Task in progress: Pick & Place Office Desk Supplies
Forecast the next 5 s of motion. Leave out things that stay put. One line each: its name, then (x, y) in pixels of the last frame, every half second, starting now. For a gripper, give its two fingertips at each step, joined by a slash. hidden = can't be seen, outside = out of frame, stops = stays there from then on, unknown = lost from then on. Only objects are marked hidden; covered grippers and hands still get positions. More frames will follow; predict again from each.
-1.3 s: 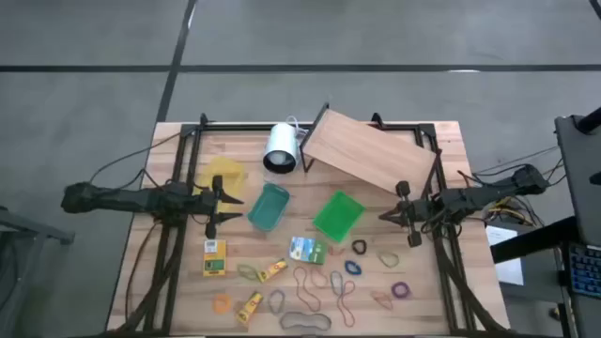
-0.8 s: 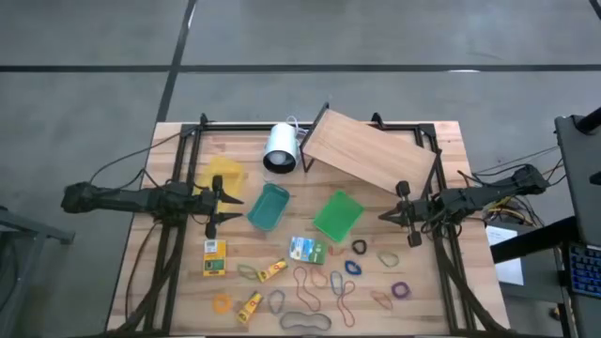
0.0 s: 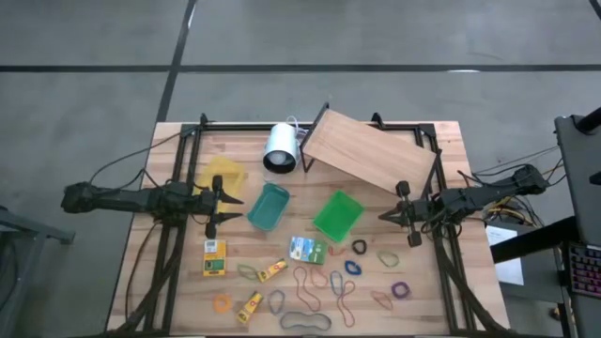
robot's left gripper: (244, 204)/(243, 215) (244, 204)/(243, 215) (244, 204)/(243, 215) (244, 204)/(243, 215) (244, 204)/(243, 215) (244, 204)/(243, 215) (244, 204)/(243, 215) (244, 205)/(242, 215) (251, 207)/(250, 217) (264, 214)/(263, 225) (258, 225)/(258, 235)

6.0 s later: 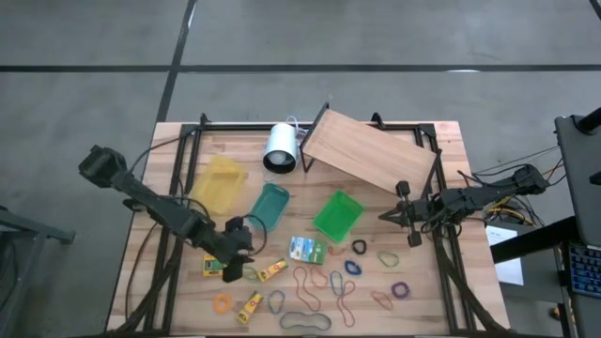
green rubber band: (248, 272) (248, 272) (248, 272) (248, 272) (248, 272) (246, 268) (254, 245) (276, 230) (304, 227) (330, 222) (329, 223)
robot's left gripper: (254, 251)/(253, 261) (244, 261)/(243, 272) (246, 258)/(245, 269) (248, 258)/(247, 267) (249, 268)/(249, 268) (250, 267)/(250, 267) (259, 232)/(259, 233) (278, 219)/(278, 219) (305, 221)/(305, 221) (332, 215)/(332, 216) (329, 217)/(329, 217)

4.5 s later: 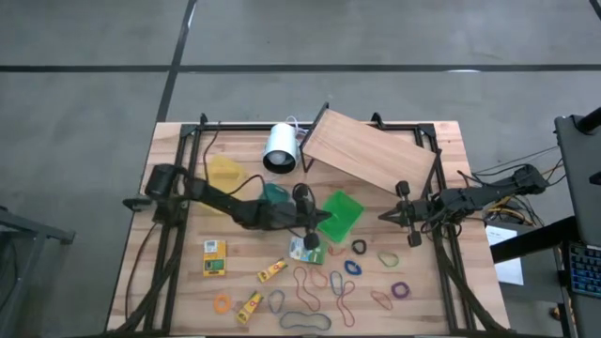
robot's left gripper: (332, 215)/(332, 216) (329, 217)/(329, 217) (329, 216)/(329, 220) (329, 214)/(330, 222) (332, 217)/(333, 227) (324, 218)/(324, 228) (286, 225)/(286, 236) (285, 235)/(287, 246) (276, 272)/(280, 281) (272, 288)/(276, 297) (274, 291)/(278, 299)

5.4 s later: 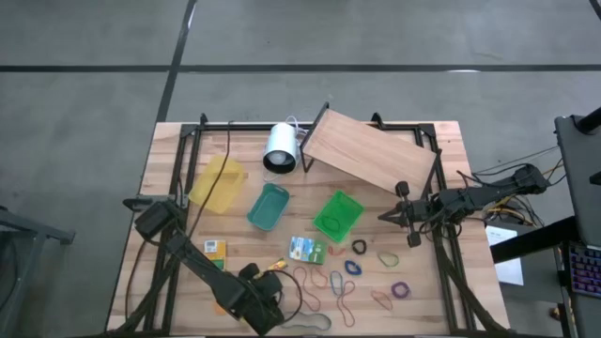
small gray rubber band: (276, 301) (276, 301) (276, 300) (275, 299) hidden (319, 241) (325, 223) (328, 214) stops
robot's left gripper: (271, 289)/(275, 296) (271, 291)/(274, 297) (274, 296)/(274, 296) (283, 288)/(283, 288) (308, 251)/(308, 251) (324, 230)/(324, 230) (328, 209)/(328, 209) (331, 209)/(331, 209) (324, 218)/(324, 219) (325, 214)/(327, 222) (322, 222)/(323, 231)

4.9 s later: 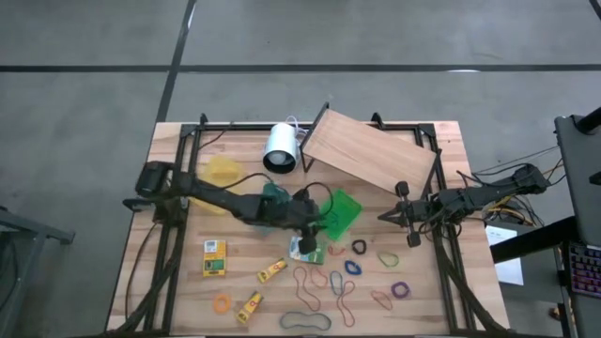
robot's left gripper: (325, 220)/(326, 228) (309, 237)/(311, 246) (300, 262)/(301, 271) (306, 279)/(305, 289) (310, 279)/(308, 288) (310, 283)/(308, 292) (310, 287)/(307, 296) (306, 287)/(303, 296) (305, 288)/(304, 292) (306, 287)/(306, 288) (313, 284)/(313, 284)

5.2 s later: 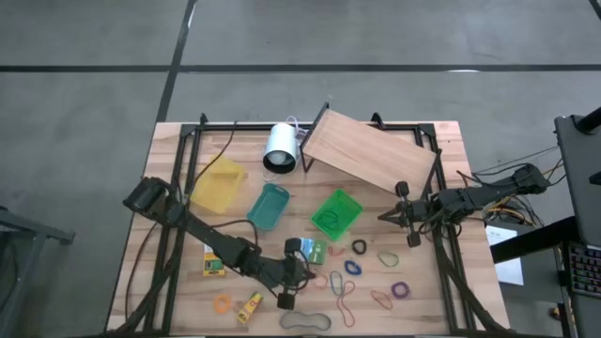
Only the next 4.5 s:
long red rubber band: (309, 283) (318, 255) (327, 227) (330, 220) (329, 224) stops
robot's left gripper: (316, 277)/(316, 277) (327, 257)/(327, 257) (336, 215)/(336, 215) (334, 210)/(334, 210) (330, 223)/(330, 223) (324, 224)/(324, 224) (323, 222)/(325, 230) (331, 232)/(331, 243) (317, 273)/(315, 285) (315, 283)/(312, 294)

